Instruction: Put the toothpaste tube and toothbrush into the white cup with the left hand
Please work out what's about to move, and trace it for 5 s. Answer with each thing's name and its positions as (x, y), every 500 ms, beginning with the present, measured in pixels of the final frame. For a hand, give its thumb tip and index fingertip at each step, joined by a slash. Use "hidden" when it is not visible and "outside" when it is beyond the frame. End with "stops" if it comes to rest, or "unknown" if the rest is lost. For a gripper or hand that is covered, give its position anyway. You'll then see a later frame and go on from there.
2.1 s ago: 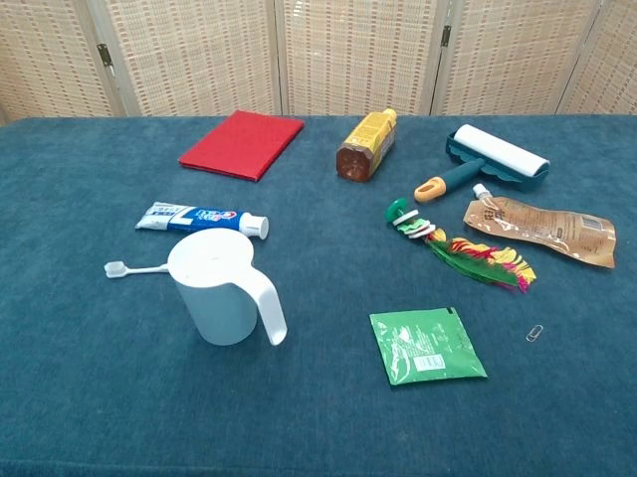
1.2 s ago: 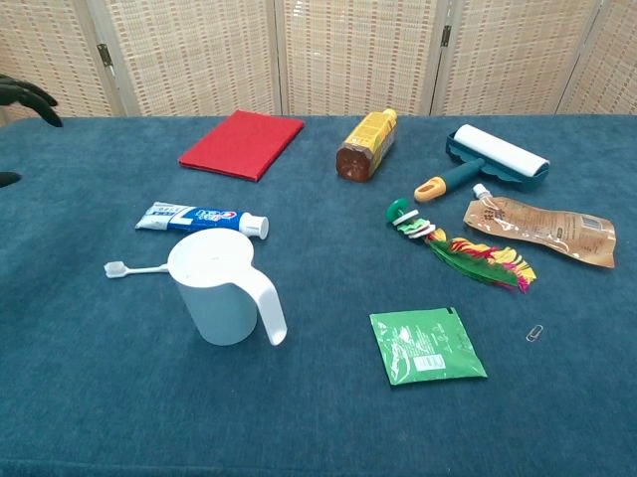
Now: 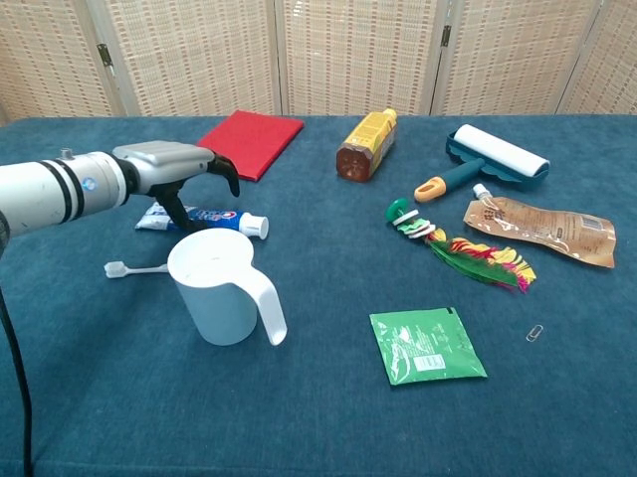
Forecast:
blue and white toothpaste tube: (202, 220) (203, 220) (208, 215) (215, 190) (210, 161) (167, 175) (147, 212) (147, 212) (147, 212) (147, 211) (153, 198)
left robot hand: (205, 226)/(237, 195) (210, 233)/(238, 208) (222, 225)/(241, 201) (227, 191)/(238, 161) (210, 154)/(219, 119) (149, 158)/(165, 128) (114, 172)/(141, 137) (141, 201)/(172, 171) (154, 219)/(178, 196) (158, 221)/(175, 201) (164, 207)/(175, 184)

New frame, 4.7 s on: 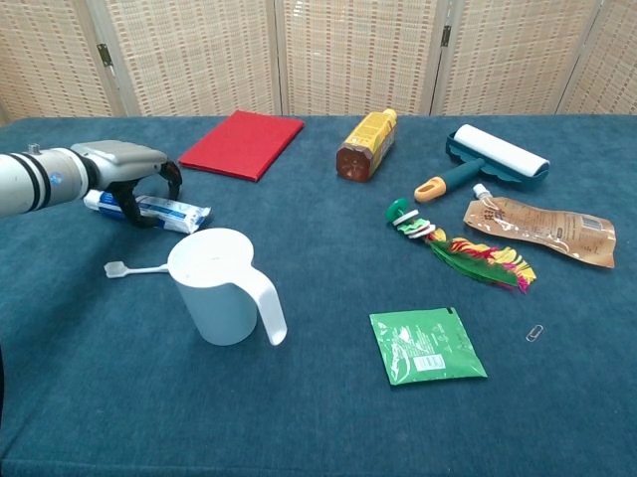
blue and white toothpaste tube: (147, 211) (156, 190) (174, 148) (191, 107) (194, 110) (190, 155) (198, 217) (196, 235) (183, 228) stops
left robot hand: (160, 221)/(174, 200) (167, 198)/(176, 174) (170, 151)/(181, 127) (173, 101)/(194, 78) (174, 108)/(210, 91) (174, 159)/(216, 144) (186, 227)/(217, 197) (184, 249)/(215, 223) (168, 228)/(234, 186) (114, 128)/(172, 92) (123, 173)/(169, 140)

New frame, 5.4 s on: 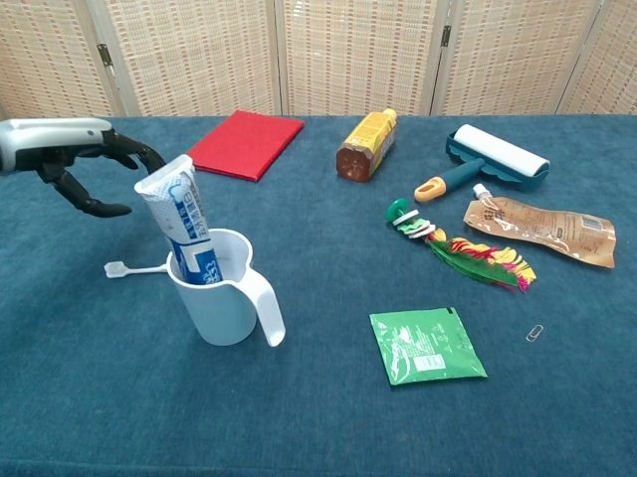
white toothbrush: (169, 268) (169, 268) (169, 267) (169, 256) (169, 240) (168, 245) (169, 245) (172, 246) (174, 246) (175, 245) (183, 236)
left robot hand: (130, 210)/(167, 178) (168, 253)/(205, 219) (178, 269)/(215, 237) (179, 264)/(210, 235) (178, 254)/(206, 231) (187, 257)/(216, 232) (193, 260)/(221, 235) (192, 261)/(222, 238) (189, 261)/(220, 240) (190, 259)/(219, 241) (205, 244)/(224, 228)

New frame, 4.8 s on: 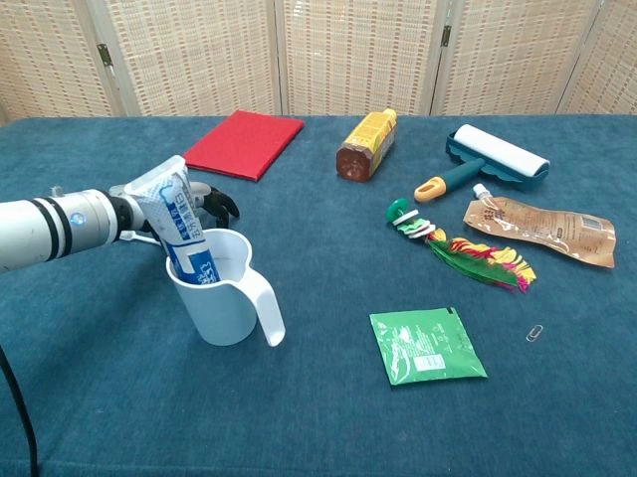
white toothbrush: (176, 245) (194, 221) (220, 202) (231, 205) (193, 198) (166, 183) (187, 165) (191, 175) (214, 208) (214, 214) (214, 214)
left robot hand: (193, 257)/(220, 240) (223, 225)/(230, 210) (247, 191)/(252, 175) (254, 185)/(256, 169) (215, 173)/(216, 157) (180, 152)/(181, 136) (189, 132)/(190, 118) (182, 143)/(192, 128) (155, 136)/(168, 109) (163, 141)/(193, 138) (197, 159)/(240, 189)

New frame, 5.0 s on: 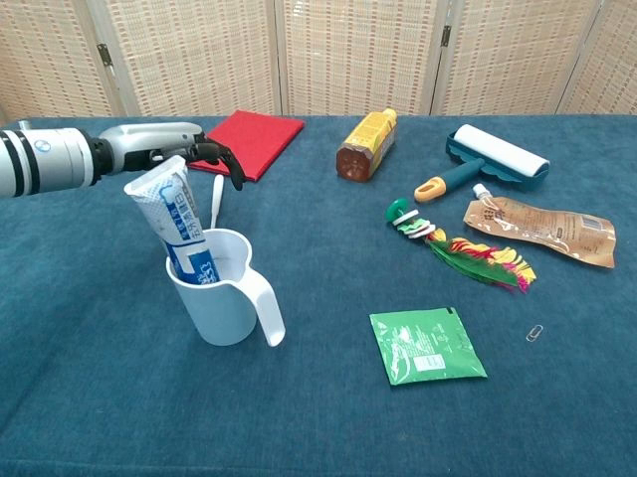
white toothbrush: (214, 214) (214, 216) (203, 220) hidden (136, 225) (125, 230) stops
left robot hand: (197, 159)/(240, 189) (227, 185)/(242, 213) (208, 183)/(217, 205) (150, 177)/(162, 198) (108, 185)/(117, 211) (89, 194)/(103, 208) (100, 204)/(121, 192) (113, 207)/(139, 186) (111, 213)/(132, 197) (107, 230)/(122, 218) (107, 232)/(117, 221)

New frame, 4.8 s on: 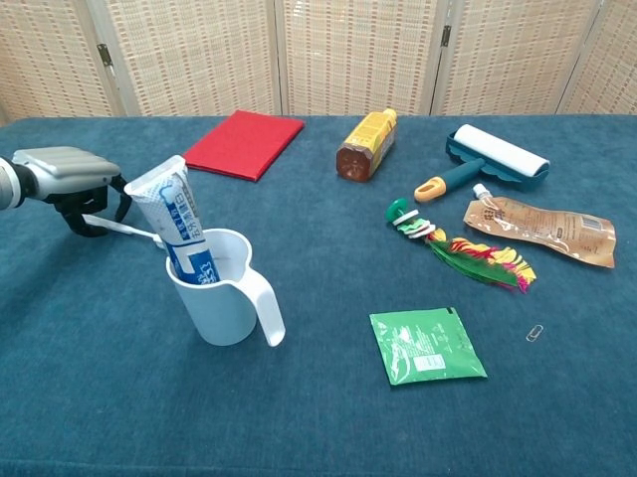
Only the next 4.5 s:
blue and white toothpaste tube: (180, 230) (180, 230) (180, 230) (180, 230) (180, 230) (208, 245) (219, 249) stops
white toothbrush: (126, 230) (125, 230) (125, 226) (133, 173) (147, 103) (212, 122) (231, 157) (242, 233) (244, 250) (244, 250)
left robot hand: (107, 232)/(117, 221) (108, 232)/(117, 222) (111, 229)/(118, 218) (120, 190)/(124, 176) (148, 150)/(155, 140) (207, 177)/(217, 169) (217, 203)/(234, 192) (213, 210)/(268, 185) (171, 166)/(222, 135) (140, 133)/(181, 99)

